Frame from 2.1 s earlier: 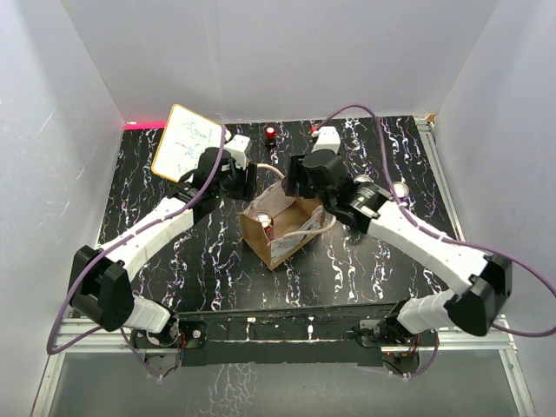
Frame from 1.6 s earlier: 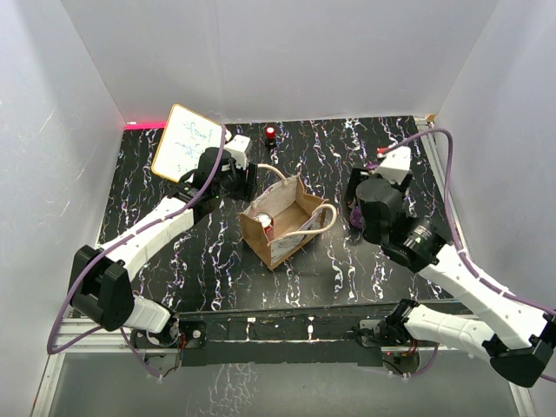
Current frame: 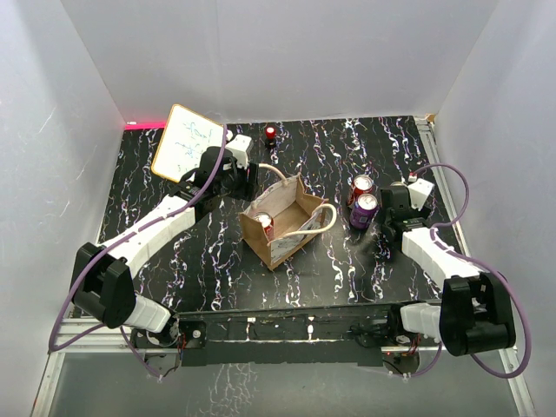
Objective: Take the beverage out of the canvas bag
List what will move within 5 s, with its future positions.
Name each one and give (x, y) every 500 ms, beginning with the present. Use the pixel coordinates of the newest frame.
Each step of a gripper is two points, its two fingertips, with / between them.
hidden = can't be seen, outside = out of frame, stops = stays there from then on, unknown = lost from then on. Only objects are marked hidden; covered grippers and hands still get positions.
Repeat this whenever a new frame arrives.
robot's right gripper: (390, 216)/(411, 227) (391, 214)/(411, 224) (388, 210)/(413, 222) (396, 201)/(424, 216) (381, 186)/(409, 199) (298, 182)/(323, 181) (269, 213)/(288, 206) (256, 236)/(277, 224) (253, 236)/(277, 222) (248, 229)/(269, 215) (252, 227)/(270, 215)

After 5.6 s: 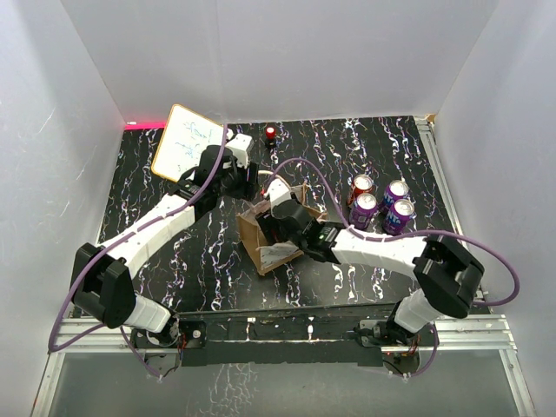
red soda can: (268, 225) (281, 208) (300, 185) (351, 211) (359, 244) hidden hidden hidden hidden (365, 230) (365, 230)
robot's left gripper: (244, 182)/(258, 187) (244, 181)/(258, 186) (244, 181)/(258, 186) (244, 181)/(259, 186) (244, 182)/(259, 187) (244, 183)/(259, 188) (244, 183)/(259, 188) (244, 183)/(259, 188) (243, 183)/(260, 188) (239, 182)/(265, 190) (218, 157)/(249, 165)
robot's right gripper: (266, 227)/(285, 215) (271, 224)/(291, 213) (289, 191)/(313, 182) (341, 212)/(367, 212) (357, 239)/(380, 246) (359, 234)/(382, 244) (363, 229)/(383, 241) (361, 226)/(382, 236) (356, 223)/(381, 233) (355, 217)/(386, 230) (354, 187)/(388, 192)

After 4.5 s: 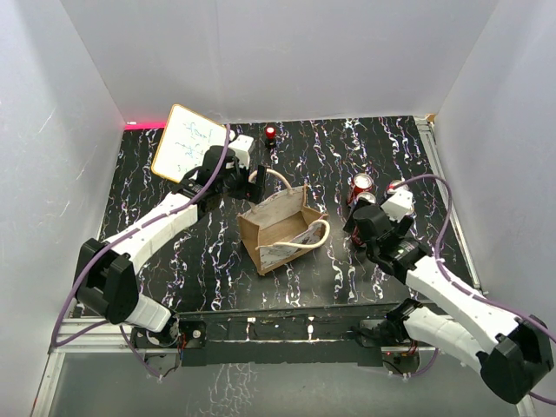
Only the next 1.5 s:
robot's left gripper: (239, 182)/(265, 190) (219, 157)/(250, 166) (151, 138)/(188, 143) (142, 144)/(179, 148)
robot's right gripper: (355, 218)/(385, 230) (354, 188)/(388, 193) (382, 161)/(418, 156) (395, 164)/(432, 159)

